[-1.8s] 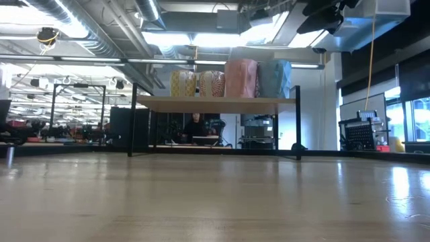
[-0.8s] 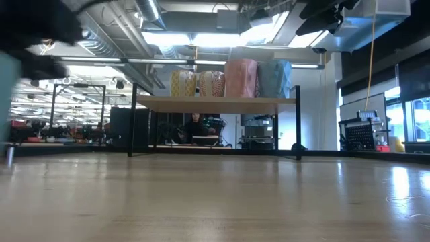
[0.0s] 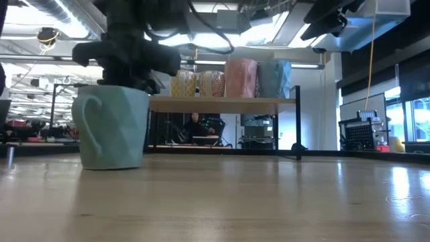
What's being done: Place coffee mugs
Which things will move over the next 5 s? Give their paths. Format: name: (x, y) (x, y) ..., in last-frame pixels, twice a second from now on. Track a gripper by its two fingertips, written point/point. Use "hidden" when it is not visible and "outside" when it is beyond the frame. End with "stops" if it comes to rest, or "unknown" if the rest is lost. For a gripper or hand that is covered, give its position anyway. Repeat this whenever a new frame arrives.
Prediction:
green faceted mug: (112, 127) (115, 128) (115, 128) (115, 128) (115, 128) (115, 128) (116, 128) (116, 128) (137, 90) (199, 38) (203, 58)
robot's left gripper: (129, 130)/(128, 130) (128, 127)/(122, 125) (140, 48)/(141, 40) outside (101, 23)/(119, 7) (86, 80)/(104, 73) (83, 117)/(102, 120) (92, 128)/(99, 129) (116, 85)/(120, 85) (192, 34)/(195, 33) (204, 55)/(207, 54)
robot's right gripper: (303, 24)/(301, 39) (304, 25)/(302, 40) (308, 29)/(303, 41) (320, 40)/(308, 45) (322, 38)/(308, 44) (321, 38)/(309, 45) (322, 39)/(310, 47) (322, 40)/(310, 47) (326, 38)/(313, 46) (336, 7)/(325, 15) (349, 3)/(338, 10)

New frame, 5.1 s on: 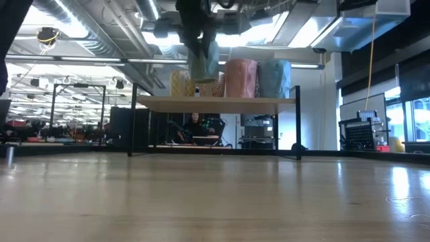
green faceted mug: (204, 62) (206, 79) stops
robot's left gripper: (204, 57)/(207, 57) (207, 77)/(210, 77) (209, 78)/(213, 77) (207, 77)/(216, 77) (207, 68)/(218, 68) (214, 51)/(224, 51) (234, 13)/(246, 10) outside (266, 3)/outside stops
robot's right gripper: (349, 3)/(338, 10) (354, 10)/(342, 17) (354, 10)/(342, 17) (357, 8)/(343, 15) (357, 8)/(343, 15) (357, 8)/(343, 16) (363, 3)/(347, 14) outside/(375, 9) outside outside outside

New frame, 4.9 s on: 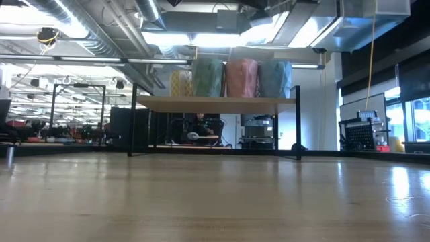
yellow faceted mug: hidden hidden hidden (341, 95) (319, 119) (310, 129) (311, 130) (311, 131) (312, 131) (313, 131) (330, 110)
robot's left gripper: (265, 5)/outside (264, 6)/outside (265, 7)/outside outside outside outside outside (281, 61)/(304, 52) (289, 89)/(313, 83) (290, 116)/(313, 113) (302, 117)/(309, 116)
robot's right gripper: outside outside outside (330, 100)/(330, 101) (311, 126)/(311, 126) (298, 131)/(297, 132) (313, 53)/(306, 61) (383, 6)/(367, 23) (395, 11)/(380, 29) (392, 14)/(377, 31) (394, 15)/(379, 32)

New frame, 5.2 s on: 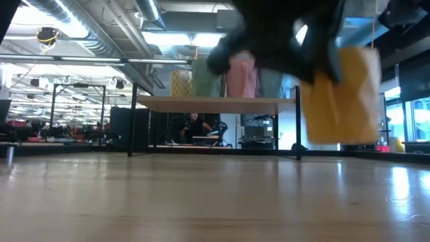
yellow faceted mug: (341, 95) (341, 10) (269, 2) (204, 5) (163, 31) (169, 61) (171, 72) (174, 79) stops
robot's left gripper: (325, 82)/(333, 80) outside outside outside (159, 19)/(162, 19) (170, 51)/(173, 51) (167, 63)/(170, 63) (172, 73)/(175, 73) (169, 73)/(177, 73) (165, 69)/(176, 69) (174, 57)/(185, 57)
robot's right gripper: (409, 2)/(389, 22) outside/(397, 11) outside outside outside/(367, 4) outside/(365, 6) outside/(365, 6) outside/(366, 8) outside/(366, 8) outside/(367, 10) outside/(369, 9)

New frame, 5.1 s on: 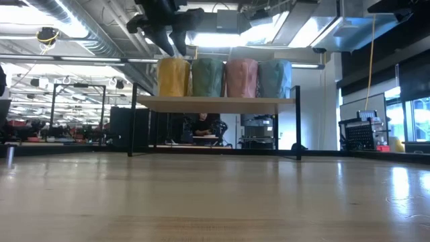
robot's left gripper: (175, 55)/(185, 55) (188, 26)/(197, 25) outside outside (150, 3)/(150, 2) (136, 19)/(136, 19) (118, 36)/(118, 35) (115, 36)/(115, 36) (117, 39)/(116, 38) (117, 43)/(117, 42) (117, 43)/(117, 42)
robot's right gripper: outside/(369, 9) outside/(370, 8) outside outside outside (366, 12)/(364, 14) (363, 29)/(360, 32) (347, 50)/(345, 52) (336, 63)/(335, 65) stops

